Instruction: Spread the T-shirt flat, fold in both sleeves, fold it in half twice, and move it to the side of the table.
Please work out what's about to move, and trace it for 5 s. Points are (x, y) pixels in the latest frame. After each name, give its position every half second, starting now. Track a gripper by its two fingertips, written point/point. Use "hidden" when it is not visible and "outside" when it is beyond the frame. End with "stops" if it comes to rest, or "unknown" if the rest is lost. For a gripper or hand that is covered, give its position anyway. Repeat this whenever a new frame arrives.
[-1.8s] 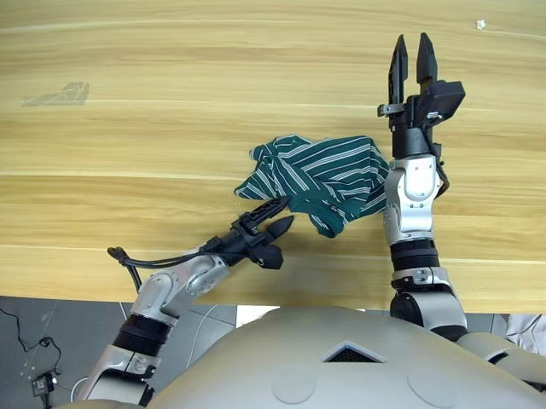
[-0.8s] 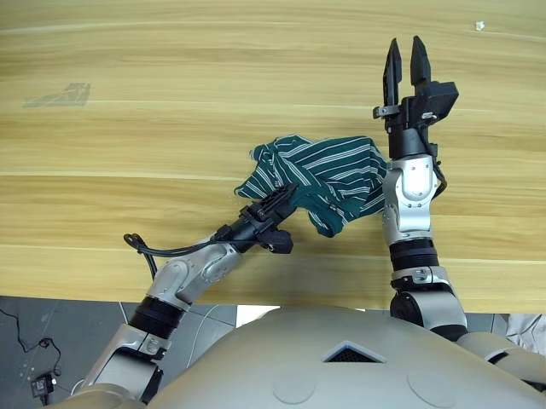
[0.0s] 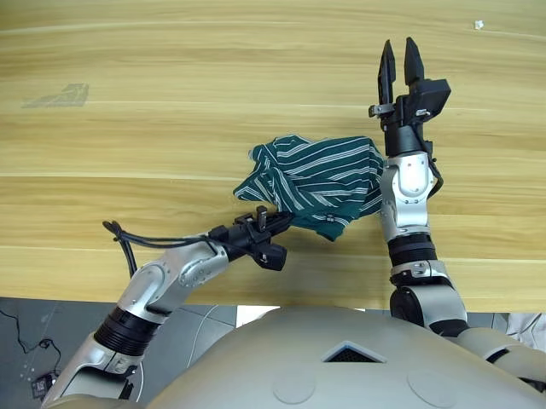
green striped T-shirt: (321, 181) (326, 173) (330, 158) (328, 137) (332, 148) (335, 157) (329, 144) (317, 118) (325, 102) (332, 86) (340, 70)
left gripper: (293, 214)/(291, 222) (314, 164)/(312, 171) (329, 94)/(327, 101) (297, 42)/(295, 48) (320, 88)/(318, 94) (346, 123)/(344, 130) (330, 85)/(329, 92) (288, 6)/(288, 14) (286, 4)/(286, 10) (284, 2)/(284, 7) (282, 0)/(282, 4)
right gripper: (388, 39)/(409, 37) (363, 113)/(391, 96) (334, 193)/(366, 163) (297, 212)/(329, 184) (282, 185)/(318, 151) (286, 179)/(313, 155) (289, 170)/(306, 159) (284, 164)/(294, 162) (335, 110)/(342, 108) (386, 55)/(390, 54) (437, 0)/(438, 0)

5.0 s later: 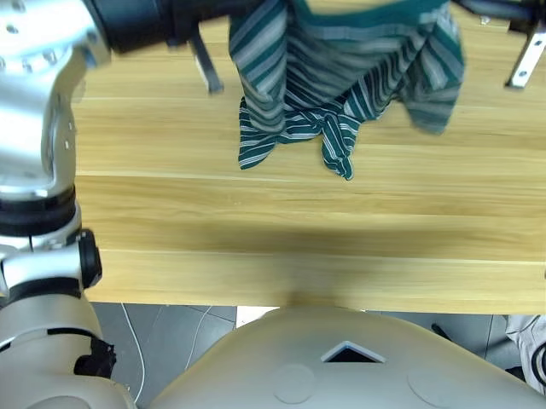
green striped T-shirt: (340, 70) (338, 136) (317, 41) (330, 45) (323, 130) (316, 178) (315, 181) (314, 181) stops
left gripper: (282, 0)/(282, 4) (299, 181)/(296, 194) outside outside (277, 187)/(277, 193) (271, 260)/(270, 270) (273, 175)/(278, 201) (281, 123)/(288, 155) (288, 141)/(293, 170) (297, 157)/(301, 184) (298, 157)/(302, 184)
right gripper: (437, 0)/(438, 0) (424, 126)/(422, 115) outside outside (361, 199)/(361, 191) (364, 275)/(362, 257) (392, 210)/(393, 189) (400, 156)/(406, 130) (385, 147)/(393, 112) (344, 156)/(350, 122) (308, 159)/(315, 127)

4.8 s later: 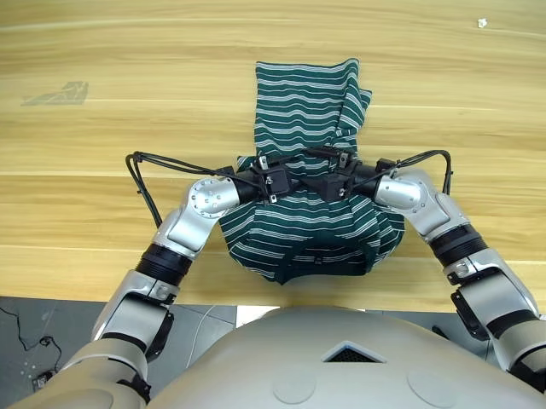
green striped T-shirt: (311, 181) (310, 182) (295, 186) (281, 189) (290, 184) (291, 184) (304, 183) (318, 181) (326, 182) (325, 187) (325, 190)
left gripper: (299, 157)/(304, 184) (295, 158)/(299, 184) (274, 165)/(278, 190) (253, 173)/(257, 197) (259, 171)/(263, 195) (260, 162)/(269, 189) (256, 157)/(267, 185) (252, 151)/(265, 181) (250, 150)/(263, 180) (249, 155)/(261, 184) (248, 172)/(259, 200)
right gripper: (298, 178)/(302, 151) (323, 130)/(335, 90) (337, 124)/(346, 86) (351, 118)/(357, 82) (379, 86)/(387, 38) (361, 86)/(379, 52) (388, 129)/(402, 97) (415, 173)/(426, 142) (430, 208)/(437, 178) (426, 233)/(428, 202) (425, 249)/(424, 218)

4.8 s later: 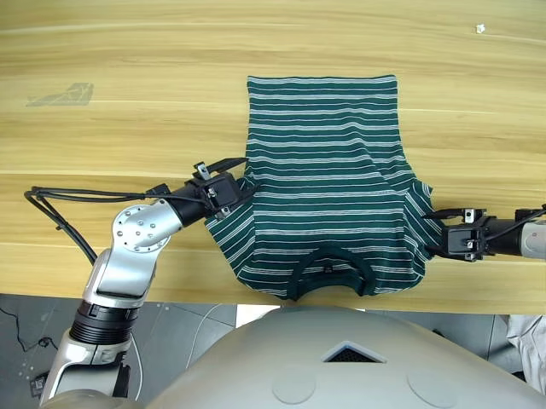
left gripper: (249, 158)/(260, 187) (246, 192)/(256, 219) (233, 201)/(242, 228) (228, 175)/(240, 203) (200, 184)/(217, 198) (180, 216)/(199, 211) (194, 222)/(203, 219) (196, 225)/(201, 222) (225, 221)/(230, 219) (256, 223)/(262, 221) (279, 229)/(285, 229)
right gripper: (424, 248)/(422, 216) (427, 250)/(426, 220) (425, 249)/(427, 220) (432, 224)/(436, 193) (449, 110)/(480, 93) (462, 0)/(522, 0) (458, 0)/(518, 0) (454, 0)/(514, 0) (444, 3)/(502, 0) (436, 6)/(491, 0) (432, 9)/(486, 0)

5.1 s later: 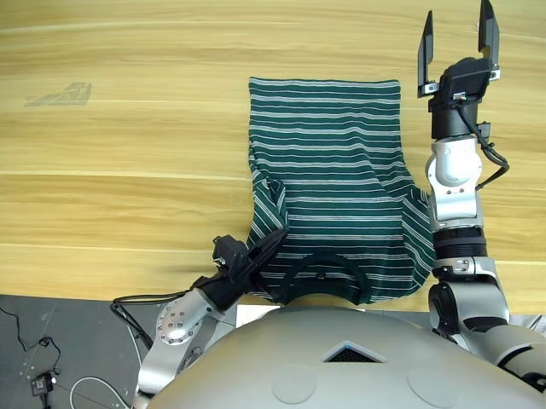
left gripper: (282, 229)/(288, 229) (295, 223)/(300, 225) (187, 150)/(208, 151) (121, 115)/(149, 114) (118, 133)/(144, 128) (130, 136)/(156, 131) (142, 134)/(167, 131) (152, 134)/(177, 132) (184, 162)/(200, 168) (220, 195)/(226, 212) (257, 229)/(252, 256)
right gripper: (431, 9)/(485, 0) (428, 9)/(482, 0) (436, 58)/(478, 45) (445, 136)/(470, 122) (454, 233)/(459, 221) (445, 233)/(450, 229) (427, 226)/(433, 223) (377, 232)/(383, 226) (379, 238)/(384, 228) (397, 243)/(400, 228) (415, 249)/(416, 228)

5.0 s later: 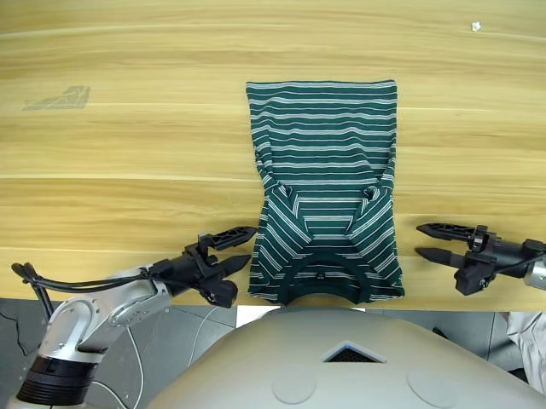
green striped T-shirt: (325, 190) (325, 190) (324, 190) (320, 194) (313, 203) (313, 180) (312, 157) (311, 136) (310, 138) (342, 125) (352, 161)
left gripper: (257, 229)/(252, 256) (272, 248)/(263, 275) (267, 262)/(262, 277) (251, 271)/(249, 277) (221, 268)/(220, 275) (225, 209)/(225, 216) (230, 150)/(230, 157) (232, 104)/(233, 111) (177, 58)/(205, 70) (190, 71)/(216, 87) (195, 78)/(223, 94)
right gripper: (415, 249)/(416, 228) (394, 276)/(391, 255) (390, 278)/(386, 264) (386, 270)/(385, 264) (411, 254)/(410, 245) (402, 196)/(402, 188) (394, 138)/(395, 130) (381, 87)/(383, 79) (360, 97)/(376, 78) (381, 105)/(392, 75) (393, 173)/(396, 138)

